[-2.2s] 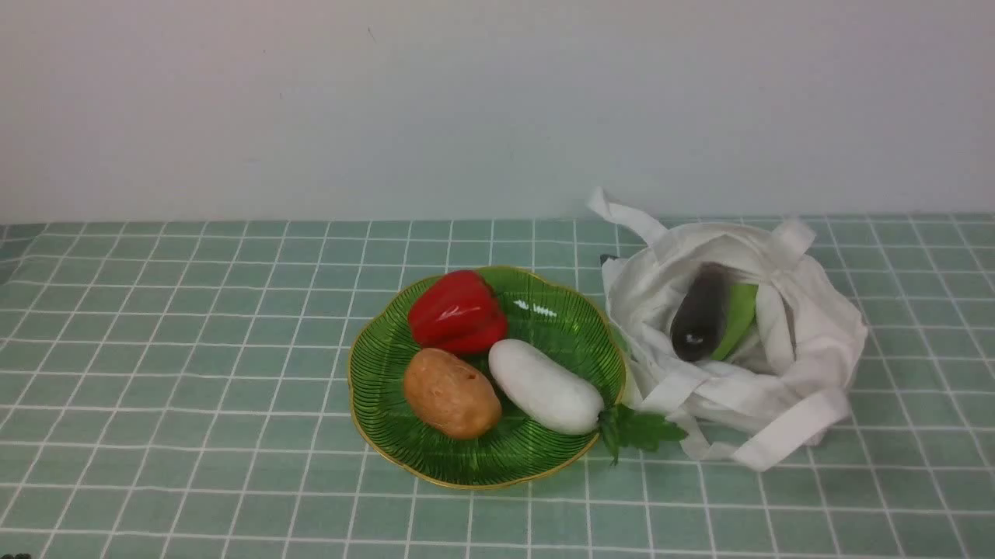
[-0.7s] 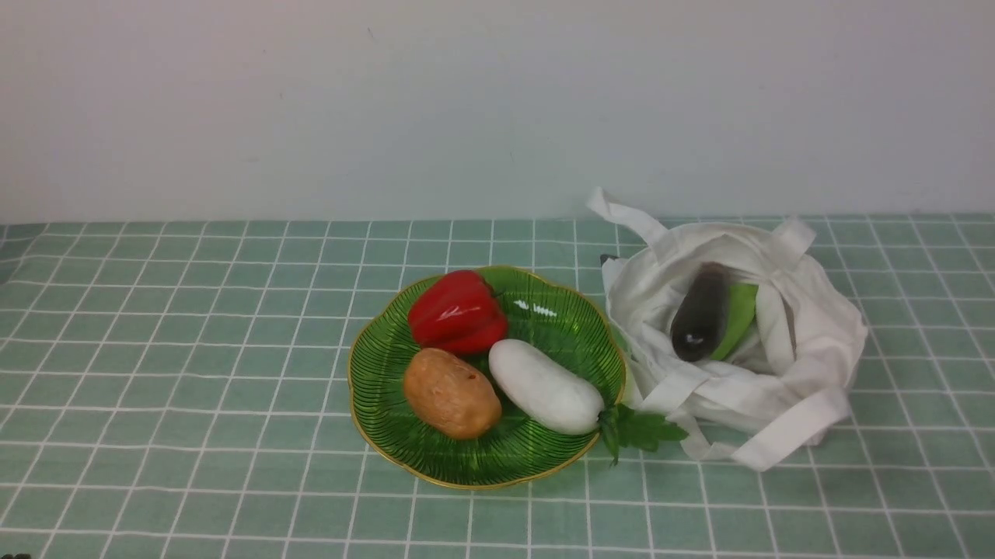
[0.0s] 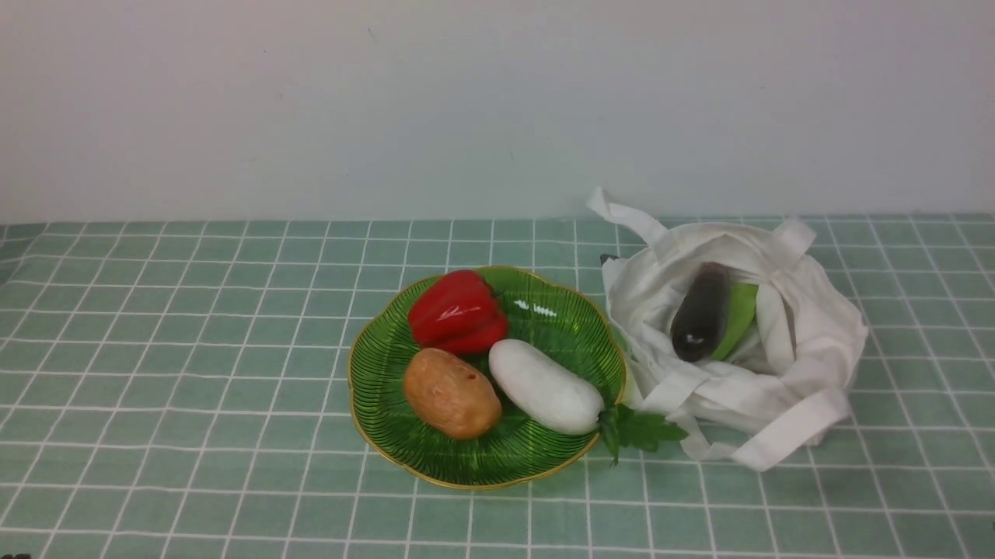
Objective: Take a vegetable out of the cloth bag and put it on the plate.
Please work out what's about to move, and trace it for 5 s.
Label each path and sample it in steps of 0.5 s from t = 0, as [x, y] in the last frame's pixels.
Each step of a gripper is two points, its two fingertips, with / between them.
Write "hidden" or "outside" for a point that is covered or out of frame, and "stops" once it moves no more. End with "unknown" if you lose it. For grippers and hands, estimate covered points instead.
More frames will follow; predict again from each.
purple eggplant: [704, 304] [704, 304] [704, 304] [704, 304] [716, 303] [747, 299] [778, 294] [715, 312] [513, 362] [480, 390] [480, 390]
brown potato: [451, 393] [451, 393] [451, 393] [451, 393] [451, 393] [451, 393] [451, 393] [451, 393] [451, 393] [418, 396] [418, 396]
robot's right gripper: outside outside outside outside [818, 383]/[848, 384] [669, 319]/[731, 329] [705, 345]/[750, 347] [666, 320]/[713, 318] [497, 399]/[537, 380] [492, 363]/[560, 326] [700, 182]/[710, 178]

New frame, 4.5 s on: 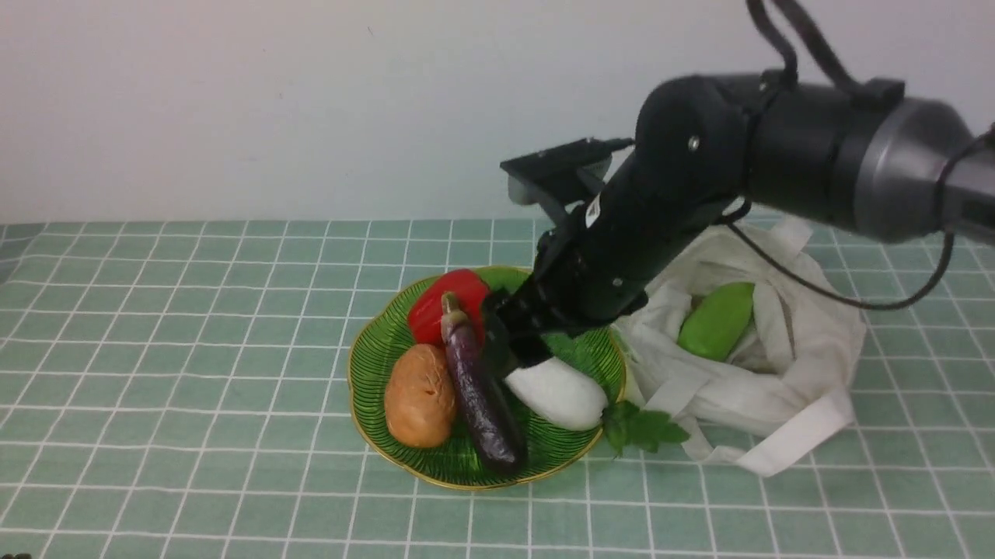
robot's right gripper: [492, 363]/[560, 326] [700, 182]/[710, 178] [993, 316]/outside outside outside outside outside outside outside outside outside

